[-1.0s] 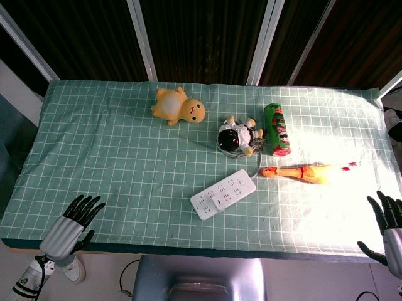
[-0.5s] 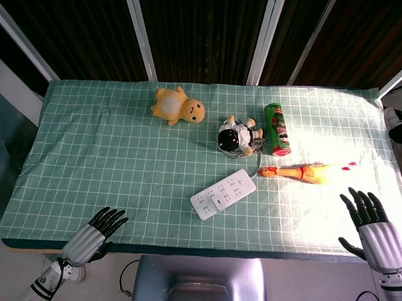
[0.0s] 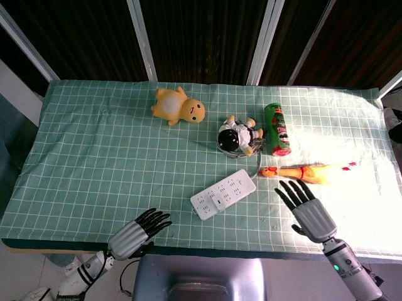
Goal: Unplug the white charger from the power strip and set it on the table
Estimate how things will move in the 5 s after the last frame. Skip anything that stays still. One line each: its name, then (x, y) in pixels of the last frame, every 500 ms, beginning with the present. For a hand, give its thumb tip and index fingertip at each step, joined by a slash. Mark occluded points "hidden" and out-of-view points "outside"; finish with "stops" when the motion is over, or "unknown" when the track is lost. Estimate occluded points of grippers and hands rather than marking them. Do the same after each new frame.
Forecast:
left robot hand: (153, 243)/(171, 222) (175, 228)/(194, 211) (179, 216)/(196, 199) (187, 214)/(202, 198) (188, 216)/(204, 199) (190, 217)/(205, 200) stops
right robot hand: (292, 226)/(275, 189) (249, 222)/(226, 191) (241, 221)/(218, 190) (234, 224)/(212, 192) (227, 223)/(205, 191) (218, 221)/(199, 192) (220, 215)/(204, 190) (220, 213)/(209, 196) (223, 213)/(211, 195) stops

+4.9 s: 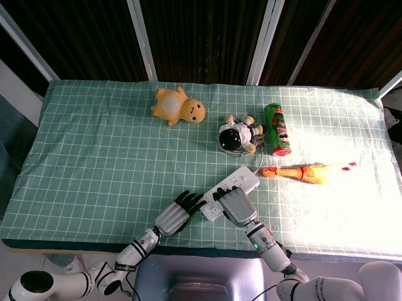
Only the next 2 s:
left robot hand: (189, 219)/(206, 202) (190, 219)/(207, 202) (187, 218)/(203, 202) (191, 211)/(207, 194) (185, 214)/(203, 198)
right robot hand: (224, 212)/(214, 195) (224, 213)/(217, 197) (257, 214)/(247, 198) (278, 214)/(272, 203) (283, 217)/(268, 191)

